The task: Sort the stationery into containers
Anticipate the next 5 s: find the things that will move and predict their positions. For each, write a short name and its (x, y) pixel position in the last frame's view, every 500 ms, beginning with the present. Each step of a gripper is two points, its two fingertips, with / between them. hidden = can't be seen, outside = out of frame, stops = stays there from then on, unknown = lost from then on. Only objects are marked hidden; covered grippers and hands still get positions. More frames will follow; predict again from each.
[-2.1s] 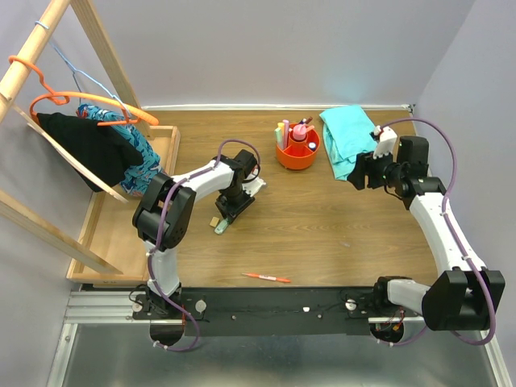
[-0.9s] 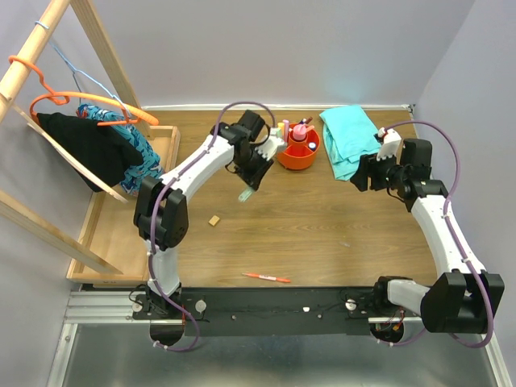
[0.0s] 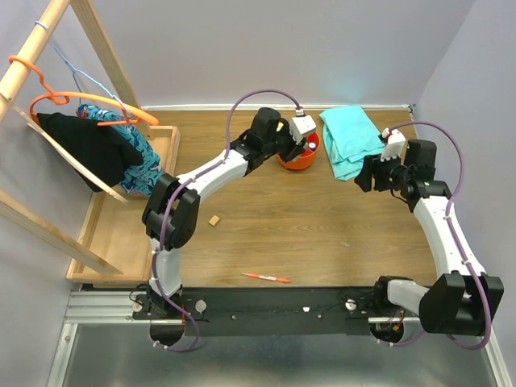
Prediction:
robot's left gripper: (302, 144)/(305, 149) (304, 135)/(308, 140) (301, 136)/(305, 141) (292, 138)/(299, 146) (236, 187)/(244, 200) (215, 215)/(222, 225) (214, 214)/(220, 221) (220, 215)/(223, 219) (278, 176)/(280, 181) (297, 159)/(299, 163) (302, 142)/(304, 146)
robot's right gripper: (356, 179)/(373, 175) (356, 180)/(373, 176) (355, 181)/(372, 178) (355, 181)/(371, 178) (354, 188)/(370, 184) (353, 190)/(369, 186) (354, 191)/(370, 187) (354, 191)/(370, 187) (356, 190)/(373, 186) stops

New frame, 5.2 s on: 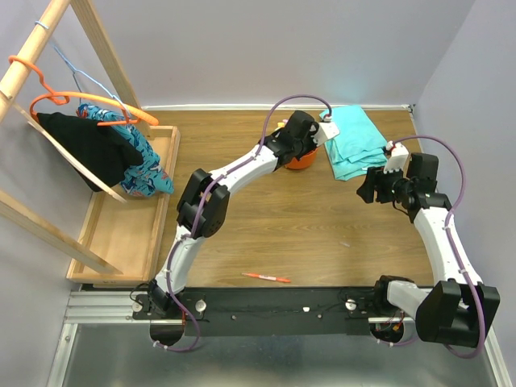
orange pen: (267, 277) (267, 277) (267, 277) (267, 277) (267, 277) (267, 277) (267, 274) (266, 275) (276, 235) (291, 180) (300, 160)
robot's left gripper: (301, 142)/(304, 146) (300, 141)/(304, 148) (280, 162)/(285, 174) (253, 244)/(253, 255) (264, 263)/(263, 272) (270, 275)/(270, 283) (273, 272)/(272, 278) (273, 275)/(273, 276) (271, 245)/(271, 246) (289, 173)/(289, 174) (305, 144)/(305, 144)
robot's right gripper: (358, 191)/(375, 188) (358, 191)/(374, 188) (359, 193)/(375, 189) (363, 206)/(377, 197) (366, 202)/(380, 193) (368, 200)/(383, 190) (369, 199)/(385, 189) (369, 199)/(384, 189) (365, 201)/(380, 192) (346, 156)/(355, 153) (326, 134)/(328, 131)

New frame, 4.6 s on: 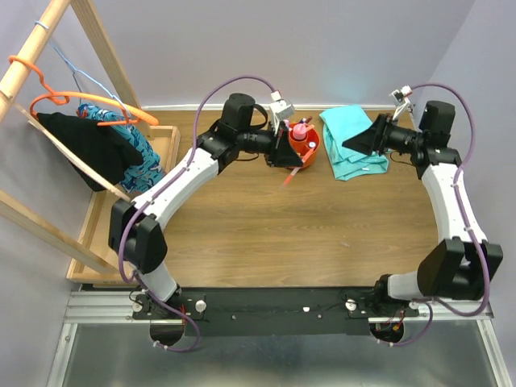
orange pen: (298, 167) (301, 158) (303, 150) (304, 151) (304, 152) (305, 152) (303, 149) (305, 153) (307, 157) (299, 161) (286, 171)
robot's left gripper: (302, 161)/(303, 162) (304, 139)/(304, 139) (309, 139)/(309, 139) (310, 139)/(310, 140) (310, 140)/(310, 140) (310, 140)/(310, 140) (309, 141)/(310, 142) (310, 142)/(310, 142) (312, 145)/(312, 146) (308, 154)/(309, 154) (292, 168)/(293, 168)
robot's right gripper: (343, 143)/(349, 141) (318, 136)/(319, 133) (315, 132)/(316, 128) (311, 132)/(312, 129) (307, 133)/(308, 131) (307, 133)/(307, 133) (305, 129)/(305, 129) (305, 129)/(305, 129) (304, 129)/(306, 127) (320, 146)/(325, 142) (339, 191)/(344, 182)

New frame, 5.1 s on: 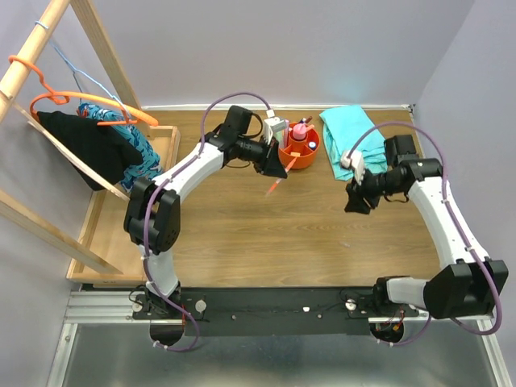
orange pen: (281, 177) (276, 184) (272, 187) (272, 188) (272, 189) (270, 190) (268, 192) (269, 196) (272, 205) (270, 210) (269, 213)
clear pen cap: (345, 244) hidden hidden hidden hidden hidden hidden hidden (326, 227) hidden hidden
robot's left gripper: (287, 175)/(287, 176) (279, 184)/(279, 185) (278, 184)/(279, 185) (278, 186)/(279, 186) (278, 187)/(279, 188) (276, 188)/(277, 188) (274, 191)/(275, 192) (275, 192)/(275, 193) (279, 204)/(279, 205) (276, 210)/(276, 211) (275, 212)/(276, 213)
robot's right gripper: (345, 209)/(349, 199) (353, 251)/(353, 241) (346, 245)/(347, 238) (343, 250)/(344, 244) (343, 246)/(343, 243) (334, 232)/(331, 227) (329, 230)/(327, 227) (329, 231)/(327, 223) (330, 226)/(329, 218) (328, 229)/(326, 224) (328, 232)/(326, 227)

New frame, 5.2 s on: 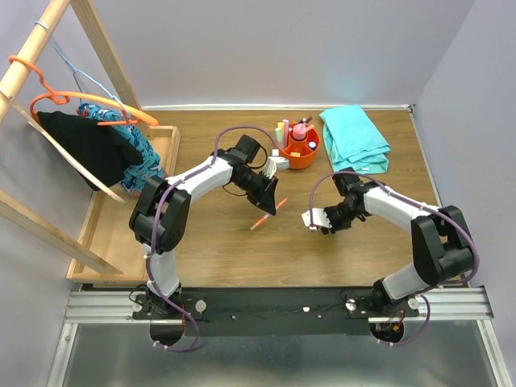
orange pen: (269, 214) (269, 214) (269, 214) (272, 214) (281, 220) stops
robot's left gripper: (275, 212)/(276, 213) (276, 213)/(276, 213) (276, 213)/(276, 214) (279, 213)/(279, 214) (287, 220)/(287, 220) stops
robot's right gripper: (328, 231)/(326, 226) (330, 227)/(328, 223) (329, 227)/(328, 224) (330, 219)/(330, 219) (323, 190)/(323, 189) (315, 194)/(315, 194) (306, 199)/(306, 199) stops

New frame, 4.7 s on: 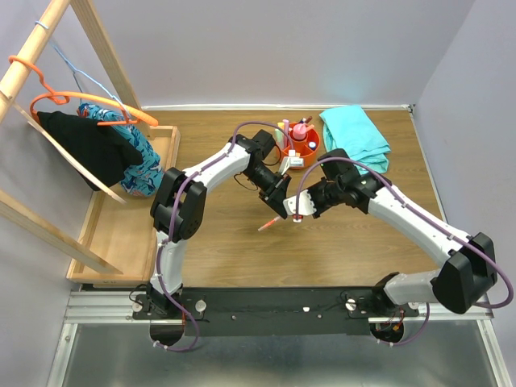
orange pen: (280, 217) (280, 217) (280, 217) (279, 217) (279, 217) (280, 216) (281, 216) (283, 217) (283, 219) (280, 216) (279, 196)
robot's left gripper: (287, 217)/(287, 217) (286, 216)/(287, 217) (286, 216)/(287, 217) (286, 216)/(286, 216) (286, 216)/(286, 216) (286, 216)/(286, 217) (287, 214)/(287, 215) (289, 217)/(289, 217) (288, 218)/(288, 218) (284, 218)/(285, 218) (284, 198)/(284, 198)
robot's right gripper: (306, 198)/(306, 197) (307, 199)/(307, 198) (307, 199)/(307, 199) (305, 200)/(305, 200) (305, 199)/(304, 199) (303, 203)/(303, 202) (299, 202)/(299, 201) (300, 205)/(300, 205) (298, 205)/(298, 205) (307, 205)/(300, 190) (330, 173)/(340, 158)

